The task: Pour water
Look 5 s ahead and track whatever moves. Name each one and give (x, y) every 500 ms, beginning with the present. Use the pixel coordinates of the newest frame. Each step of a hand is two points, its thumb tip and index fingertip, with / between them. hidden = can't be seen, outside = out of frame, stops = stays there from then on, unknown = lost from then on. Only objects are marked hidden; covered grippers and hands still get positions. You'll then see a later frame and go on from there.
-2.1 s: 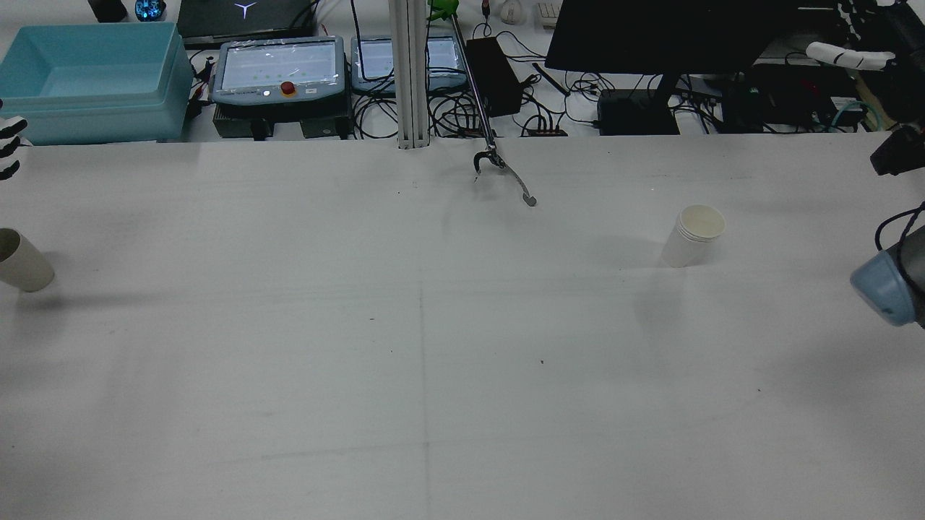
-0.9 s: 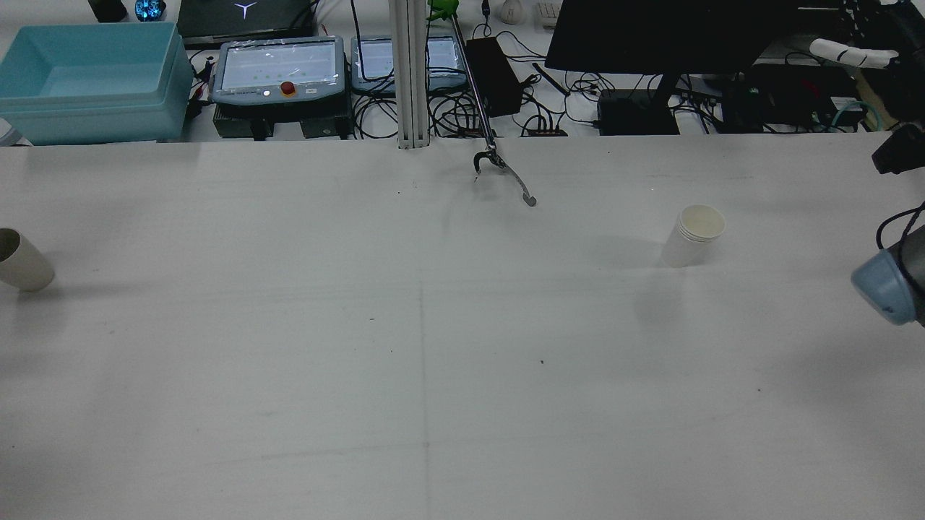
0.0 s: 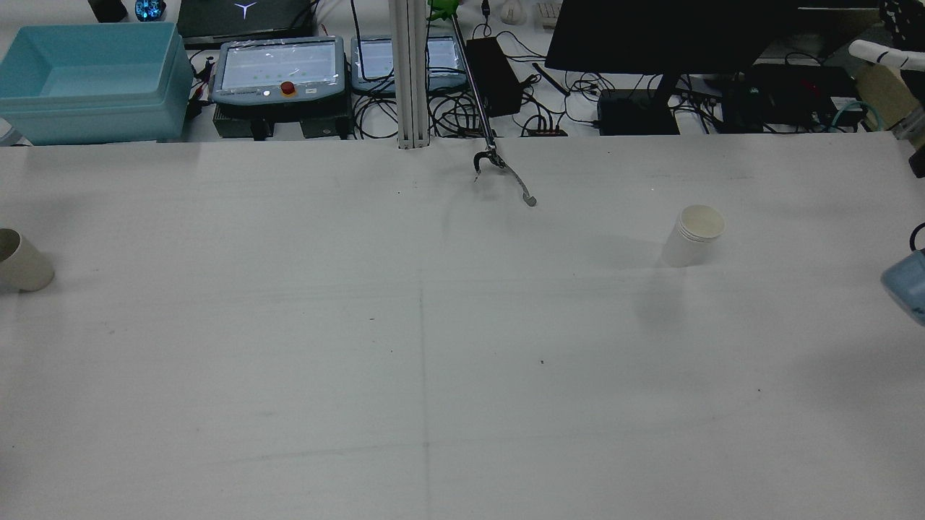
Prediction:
beige paper cup: (20, 260) (20, 260) (20, 260) (20, 260) (20, 260) (23, 259) (28, 257) (29, 257) (30, 253) (33, 233) (39, 211)
left robot hand: outside outside outside outside (20, 290)/(16, 188) (27, 289)/(22, 186) (36, 286)/(31, 184) (35, 290)/(42, 194) (41, 292)/(52, 205) (50, 272)/(60, 193) (57, 252)/(70, 173)
right robot hand: (850, 48)/(880, 1) (851, 54)/(880, 1) (850, 59)/(846, 1) (849, 59)/(843, 2) (847, 59)/(842, 3) (848, 59)/(842, 3) (850, 58)/(843, 3) (848, 64)/(843, 7) (847, 62)/(842, 7) (841, 57)/(839, 5) (794, 99)/(801, 38)

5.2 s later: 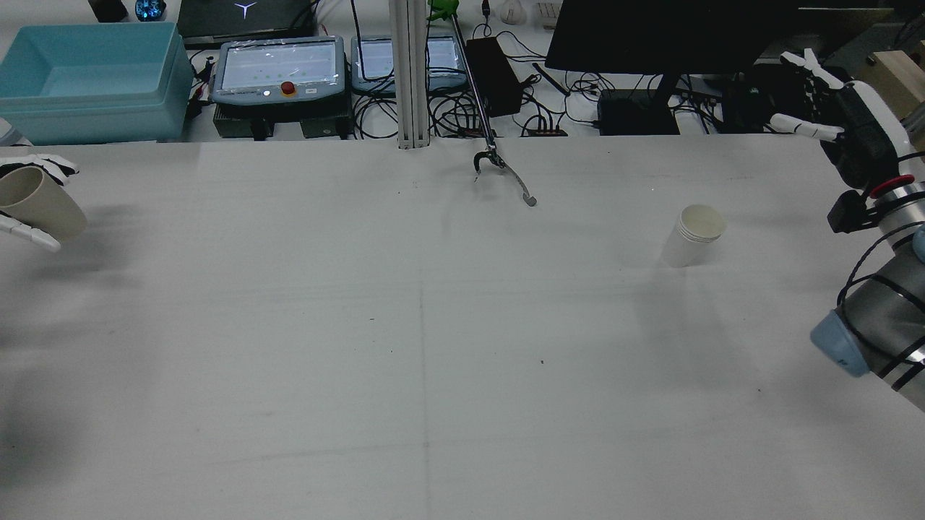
right robot hand: (772, 121)/(783, 55) (742, 154)/(748, 92) (713, 187)/(712, 130) (690, 208)/(683, 158) (714, 198)/(706, 151) (728, 196)/(726, 146) (721, 208)/(730, 152) (712, 220)/(724, 165) (694, 230)/(706, 175) (686, 230)/(702, 177) (677, 228)/(692, 177)

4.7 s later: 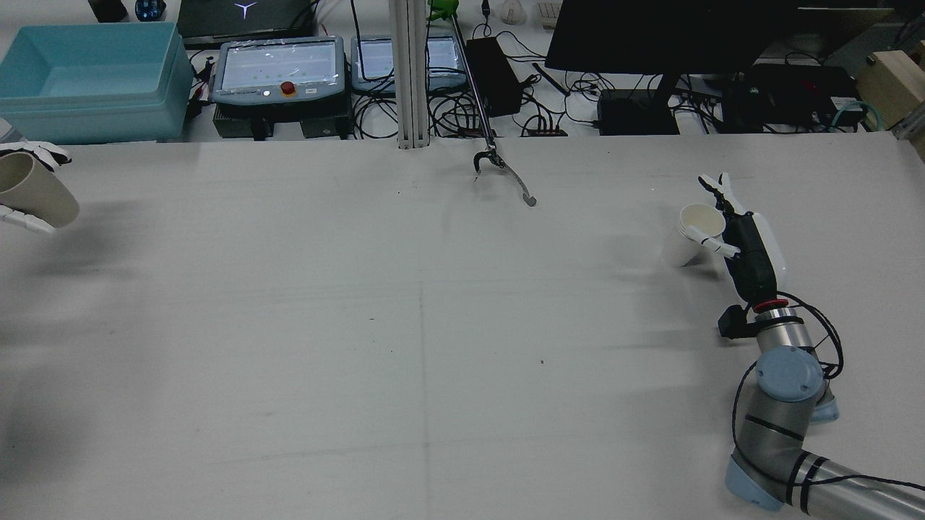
beige paper cup: (33, 191) (33, 191) (33, 192) (34, 192) (77, 180) (267, 170) (376, 206) (456, 259) (470, 263) (475, 259) (480, 256)
white stacked paper cup: (694, 235) (689, 233) (689, 233) (697, 235) (711, 196) (726, 140) (696, 100) (649, 64) (593, 52) (557, 135) (540, 174)
left robot hand: (53, 231)/(67, 155) (53, 231)/(67, 155) (52, 231)/(67, 156) (53, 231)/(67, 154) (98, 224)/(115, 147) (277, 220)/(306, 140) (377, 262)/(415, 178) (448, 319)/(494, 230) (462, 324)/(508, 233) (466, 320)/(513, 228) (471, 317)/(516, 223)
right robot hand: (684, 230)/(701, 178) (673, 227)/(687, 177) (670, 230)/(678, 191) (674, 222)/(680, 208) (688, 182)/(695, 164) (705, 126)/(710, 105) (667, 92)/(676, 61) (610, 66)/(624, 22) (545, 85)/(559, 18) (515, 181)/(518, 99) (500, 217)/(499, 140)

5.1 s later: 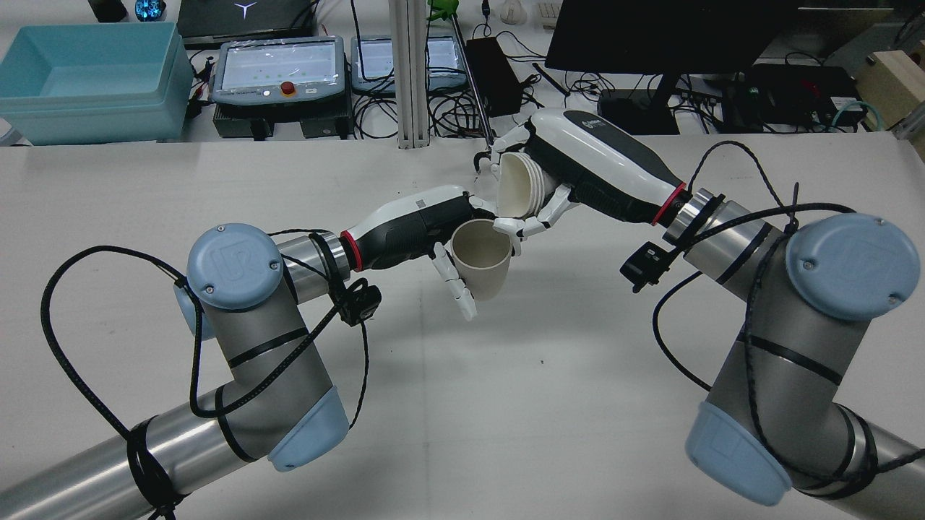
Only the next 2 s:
beige paper cup: (481, 256) (418, 190) (251, 135) (75, 177) (27, 269)
white stacked paper cup: (536, 182) (638, 75) (776, 48) (803, 77) (798, 98)
left robot hand: (473, 316)/(517, 221) (415, 249)/(460, 157) (261, 185)/(293, 104) (89, 206)/(107, 132) (22, 257)/(35, 183)
right robot hand: (496, 224)/(494, 149) (590, 95)/(605, 41) (732, 32)/(750, 9) (772, 54)/(788, 36) (769, 78)/(781, 64)

